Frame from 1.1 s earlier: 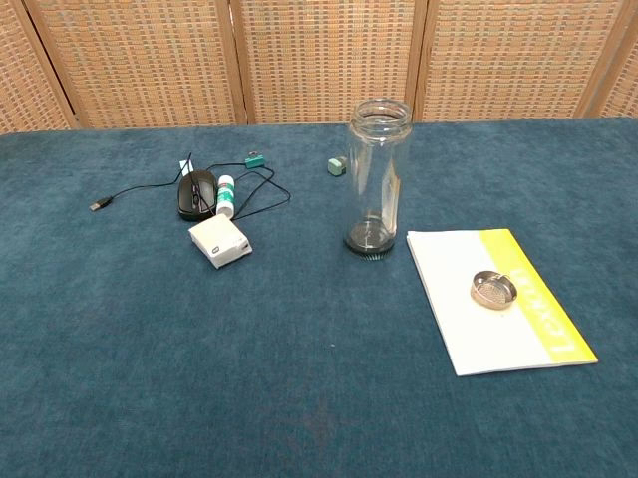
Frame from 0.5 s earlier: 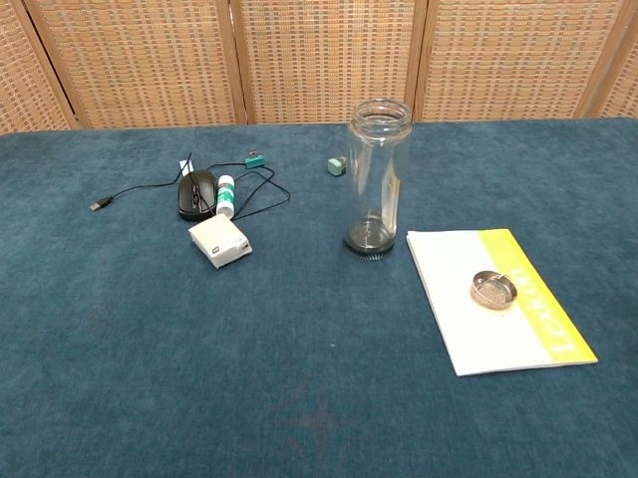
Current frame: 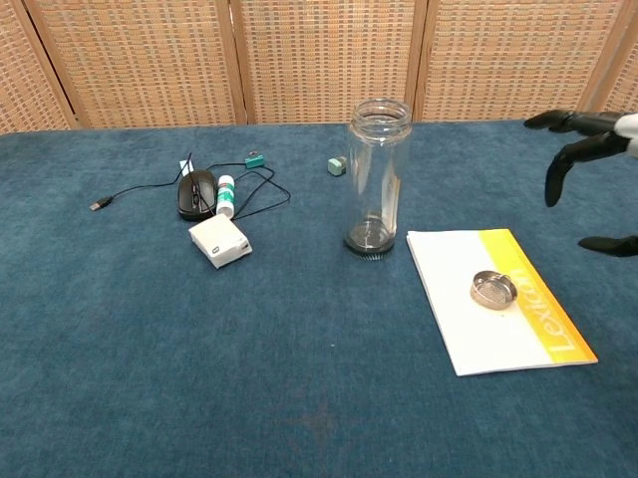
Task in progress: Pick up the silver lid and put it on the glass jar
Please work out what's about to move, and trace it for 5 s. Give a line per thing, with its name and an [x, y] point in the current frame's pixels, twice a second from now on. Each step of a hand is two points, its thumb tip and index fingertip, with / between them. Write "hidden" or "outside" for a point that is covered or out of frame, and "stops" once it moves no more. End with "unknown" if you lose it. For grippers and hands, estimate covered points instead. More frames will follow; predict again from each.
silver strainer lid: [493, 290] [493, 290] [493, 290] [494, 291] [498, 290] [532, 239] [607, 116] [499, 40] [388, 62] [377, 90] [391, 97]
five-fingered robot hand: [580, 243]/[550, 205] [527, 270]/[508, 248] [510, 282]/[495, 266] [504, 286]/[496, 276] [502, 282]/[502, 277] [533, 226]/[536, 222] [609, 101]/[612, 94] [499, 19]/[503, 12] [387, 43]/[389, 37] [375, 73]/[378, 67] [392, 80]/[395, 74]

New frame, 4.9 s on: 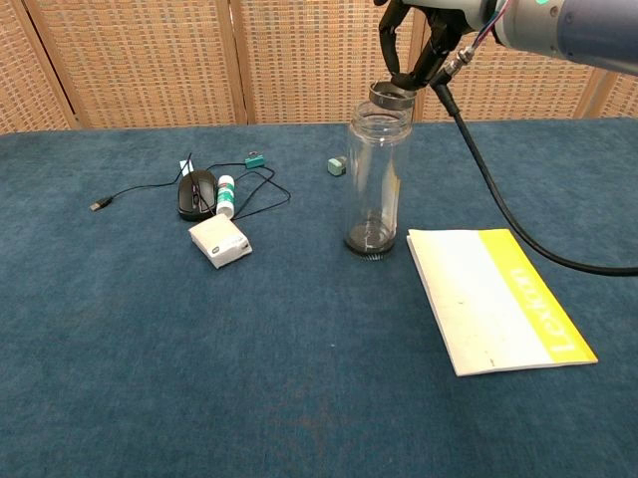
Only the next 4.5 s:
silver strainer lid: [392, 96] [390, 101] [382, 122] stops
five-fingered robot hand: [393, 79]/[396, 73] [389, 84]/[392, 78] [397, 111]/[354, 11] [432, 68]/[399, 0] [451, 90]/[405, 79] [435, 104]/[395, 96] [426, 114]/[390, 110] [424, 121]/[391, 119] [416, 103]/[380, 102] [484, 90]/[474, 0]

